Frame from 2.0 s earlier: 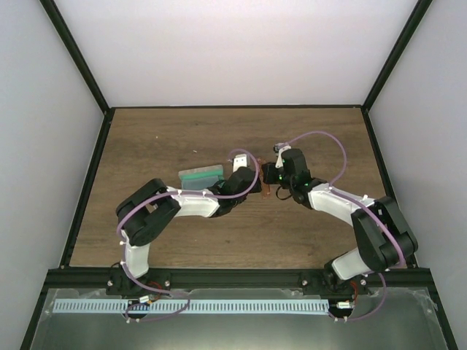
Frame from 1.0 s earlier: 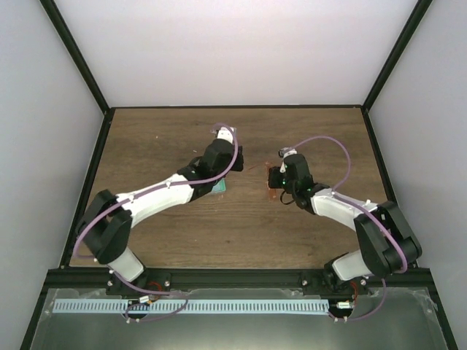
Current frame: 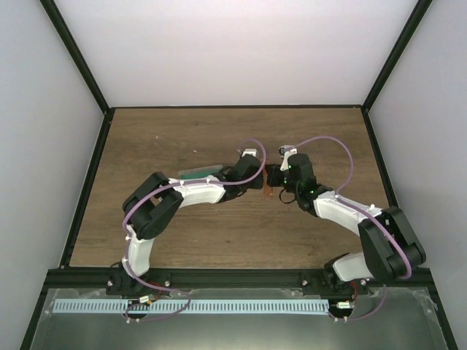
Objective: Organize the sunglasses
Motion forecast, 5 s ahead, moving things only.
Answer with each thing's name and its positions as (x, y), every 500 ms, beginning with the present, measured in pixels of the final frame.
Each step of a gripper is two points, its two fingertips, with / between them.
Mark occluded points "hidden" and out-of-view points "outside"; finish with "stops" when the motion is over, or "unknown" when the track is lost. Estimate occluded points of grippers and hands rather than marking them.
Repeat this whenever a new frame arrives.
orange-tinted sunglasses: (268, 180) (264, 181) (261, 181) (257, 185) (245, 194) (245, 193) (246, 192) (246, 192) (247, 192) (237, 188) (218, 187)
robot's left gripper: (256, 173)/(260, 173) (240, 171)/(247, 170) (228, 162)/(233, 162) (220, 155)/(224, 157) (223, 166)/(229, 173) (229, 177)/(231, 182) (232, 179)/(233, 181) (233, 179)/(233, 180) (233, 179)/(234, 179) (227, 177)/(228, 177) (207, 185)/(209, 184)
robot's right gripper: (266, 167)/(266, 167) (264, 167)/(264, 167) (261, 164)/(261, 164) (252, 172)/(252, 172) (238, 185)/(238, 184) (237, 181)/(237, 181) (236, 180)/(236, 180) (236, 181)/(236, 180) (235, 176)/(235, 174) (252, 153)/(255, 153) (253, 157)/(257, 158)

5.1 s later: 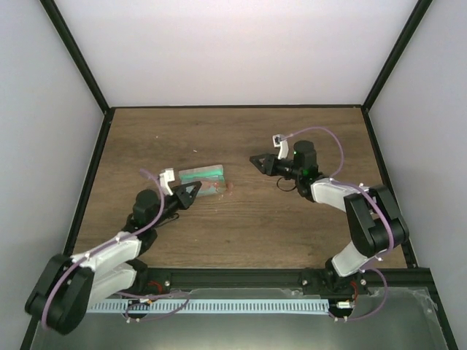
orange-tinted sunglasses: (213, 187) (202, 189) (200, 189) (202, 185) (203, 184) (204, 184) stops
robot's left gripper: (199, 183)/(200, 183) (186, 184)/(187, 183) (185, 184)/(186, 183) (186, 184)/(187, 183) (189, 179)/(189, 178) (190, 180)/(190, 179) (189, 180)/(190, 179) (190, 181)/(192, 179) (188, 182)/(193, 178) (184, 185)/(191, 181) (178, 184)/(187, 178)

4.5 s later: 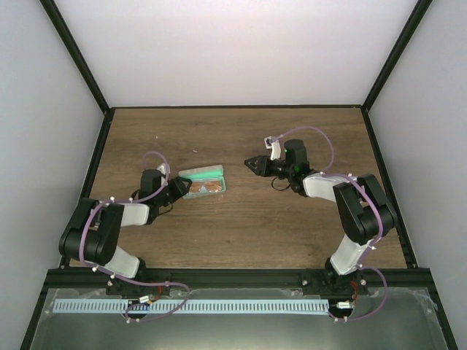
robot's left gripper: (184, 185)/(191, 181) (178, 184)/(187, 178) (186, 187)/(191, 184) (179, 179)/(187, 175) (176, 185)/(185, 181) (176, 187)/(185, 182) (176, 187)/(185, 182) (177, 187)/(185, 182) (190, 196)/(195, 195) (203, 203)/(204, 203) (206, 198)/(206, 198)
robot's right gripper: (245, 162)/(250, 162) (245, 162)/(250, 162) (245, 162)/(250, 162) (241, 164)/(246, 164) (230, 178)/(230, 178) (223, 182)/(223, 182) (223, 181)/(223, 181) (223, 181)/(223, 181) (220, 168)/(221, 168) (207, 159)/(207, 159) (206, 161)/(207, 161)

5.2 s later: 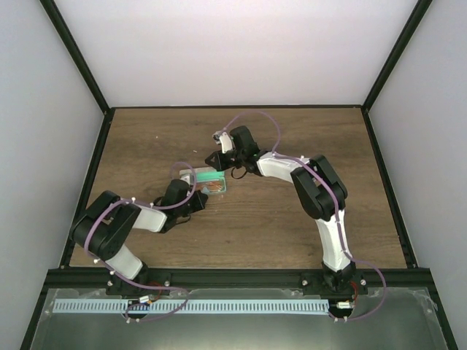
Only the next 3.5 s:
robot's left gripper: (207, 196)/(207, 196) (208, 196)/(208, 196) (208, 196)/(208, 196) (207, 197)/(207, 197) (200, 190)/(202, 190) (167, 198)/(187, 191) (159, 202)/(175, 194) (161, 204)/(179, 196)
robot's right gripper: (206, 162)/(207, 162) (206, 165)/(207, 164) (207, 171)/(208, 170) (208, 180)/(209, 180) (221, 178)/(224, 177) (238, 182)/(257, 176) (255, 188)/(275, 182) (263, 195)/(282, 188)

